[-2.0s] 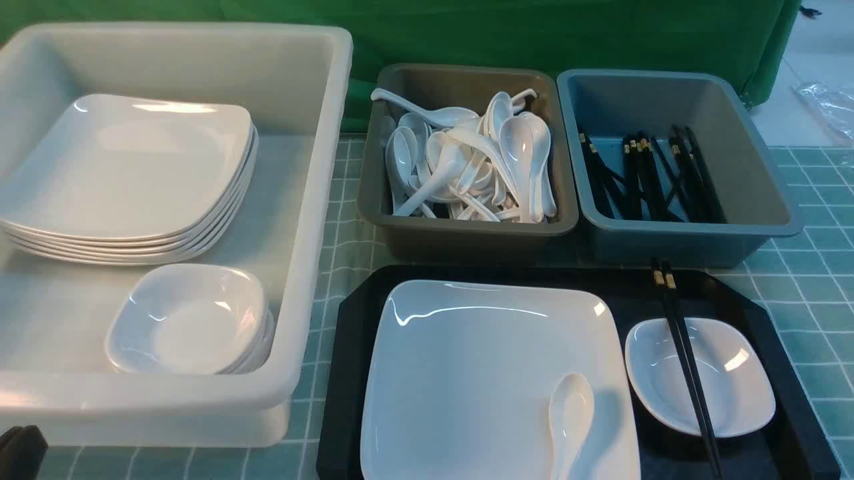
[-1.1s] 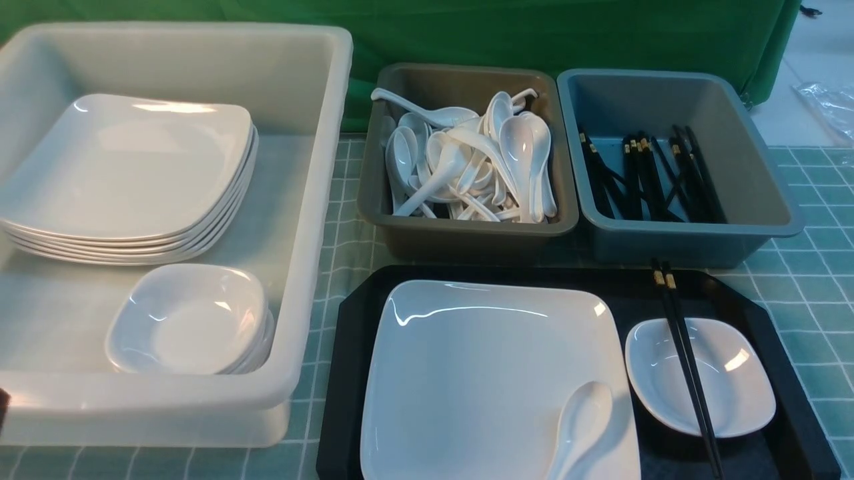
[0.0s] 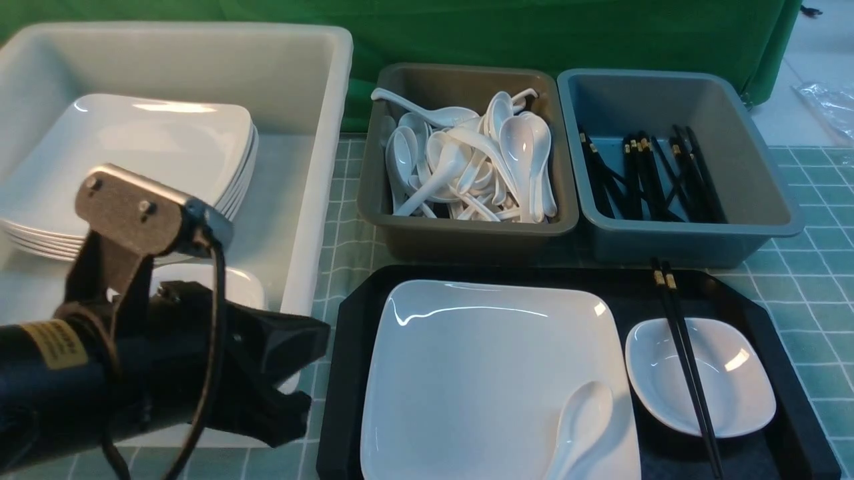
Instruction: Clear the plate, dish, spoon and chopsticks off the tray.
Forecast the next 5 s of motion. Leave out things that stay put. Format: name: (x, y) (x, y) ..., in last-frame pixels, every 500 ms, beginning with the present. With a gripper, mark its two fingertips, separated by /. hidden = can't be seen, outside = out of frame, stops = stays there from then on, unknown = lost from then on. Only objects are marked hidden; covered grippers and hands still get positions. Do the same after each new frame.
pair of black chopsticks: (689, 369) (689, 369) (689, 369) (691, 372) (707, 380) (710, 124) (653, 154) (617, 175) stops
small white dish: (699, 377) (699, 377) (699, 377) (702, 377) (702, 377) (702, 377) (700, 377) (699, 377) (700, 378) (703, 377) (696, 359)
robot's left gripper: (310, 335)/(312, 336) (343, 343)/(345, 344) (325, 354)/(327, 356) (301, 362)/(303, 363) (301, 367)/(303, 369) (291, 258)/(293, 260) (295, 277)/(297, 279) (293, 286)/(295, 288) (289, 345)/(291, 347) stops
robot's right gripper: outside outside (707, 372)/(750, 367) (651, 371)/(693, 364) (675, 375)/(686, 372) (682, 136)/(694, 134) (656, 90)/(682, 93) (703, 85)/(720, 82) (695, 410)/(725, 374) (651, 435)/(679, 393) (654, 432)/(680, 388)

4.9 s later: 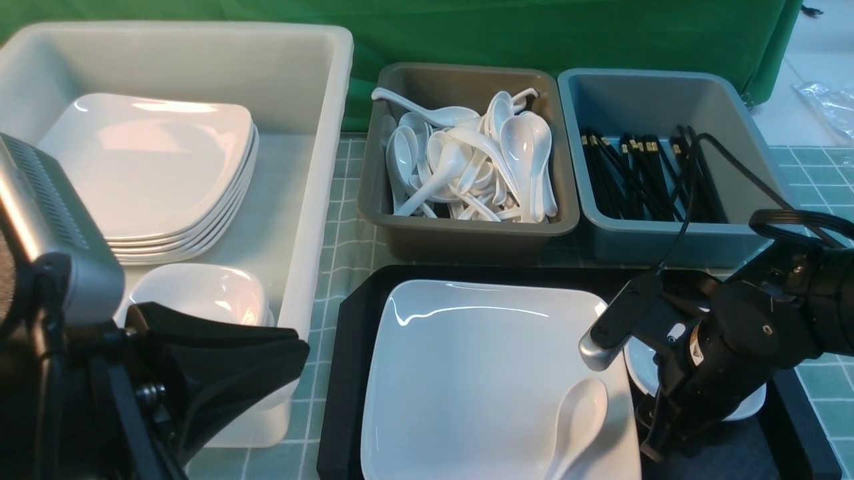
small white dish: (695, 363) (699, 347) (492, 189) (277, 256) (188, 313) stops
white soup spoon: (575, 433) (575, 433) (575, 433) (575, 433) (575, 433) (575, 433) (575, 433) (575, 433) (575, 393) (574, 305) (574, 217)
robot's left gripper: (290, 351)/(291, 354) (290, 353)/(291, 356) (115, 330)/(118, 332) outside outside outside (192, 429)/(194, 431) (498, 441)/(499, 442) (535, 454)/outside (549, 462)/(559, 474) (556, 240)/(568, 249)
robot's right gripper: (652, 434)/(680, 391) (663, 400)/(670, 384) (553, 240)/(557, 233) (161, 283)/(162, 275) (172, 337)/(173, 325) (226, 345)/(233, 281) (508, 231)/(512, 224) outside outside outside outside

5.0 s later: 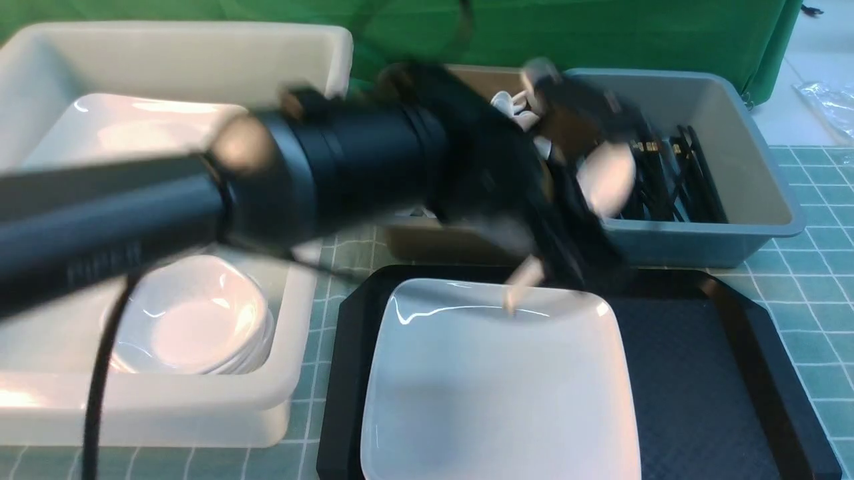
white soup spoon: (574, 217) (512, 180) (450, 142) (412, 120) stops
large white square plate: (499, 392) (499, 392) (499, 392) (499, 392) (499, 392) (499, 392) (494, 375) (507, 388) (518, 397) (559, 305) (258, 89)
robot's left gripper: (556, 240)/(568, 249) (428, 70)/(459, 79) (426, 91)/(454, 103) (422, 453)/(424, 466) (390, 460)/outside (403, 447)/outside (390, 435)/(380, 477) outside (455, 450)/(455, 455) (487, 368)/(487, 375) (237, 112)/(240, 118)

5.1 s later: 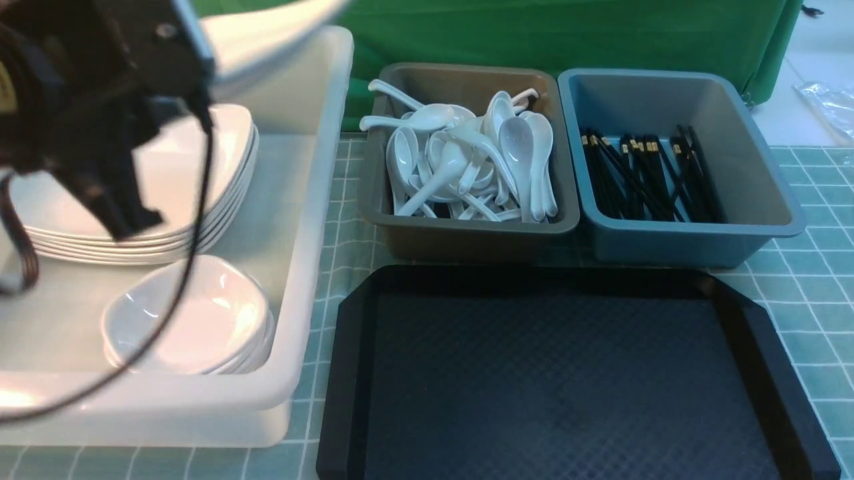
large white square plate: (180, 40) (123, 149) (123, 162) (124, 166) stops
robot's left gripper: (163, 97)/(165, 102) (122, 164)/(122, 168) (133, 202)/(133, 204) (136, 195)/(151, 228) (124, 144)/(180, 175) (29, 195)/(30, 195) (57, 323)/(59, 325) (87, 361)/(88, 363) (91, 367)/(92, 368) (92, 369)/(94, 370) (84, 369)/(87, 371)
robot's right gripper: outside (811, 207)/(814, 205) (791, 263)/(794, 260) (789, 299)/(792, 296) (787, 304)/(791, 300) (795, 315)/(799, 310) (792, 318)/(801, 310) outside outside outside outside

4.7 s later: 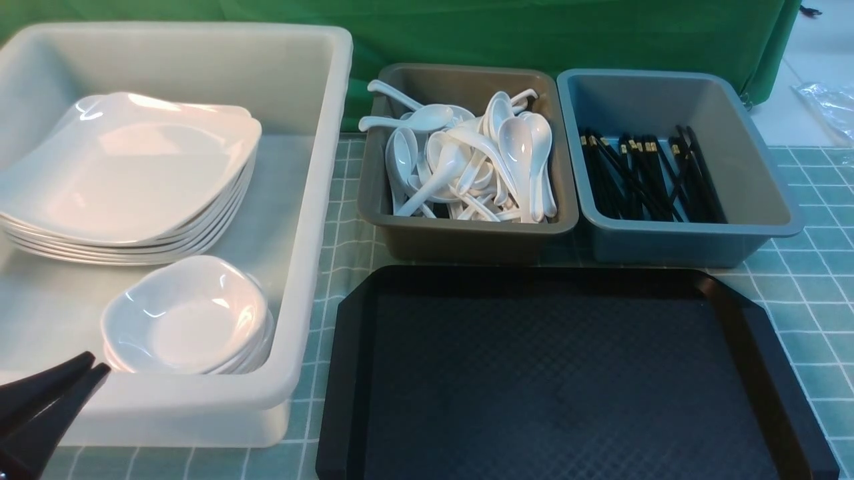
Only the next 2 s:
robot's left gripper: (91, 369)/(94, 371) outside outside stops

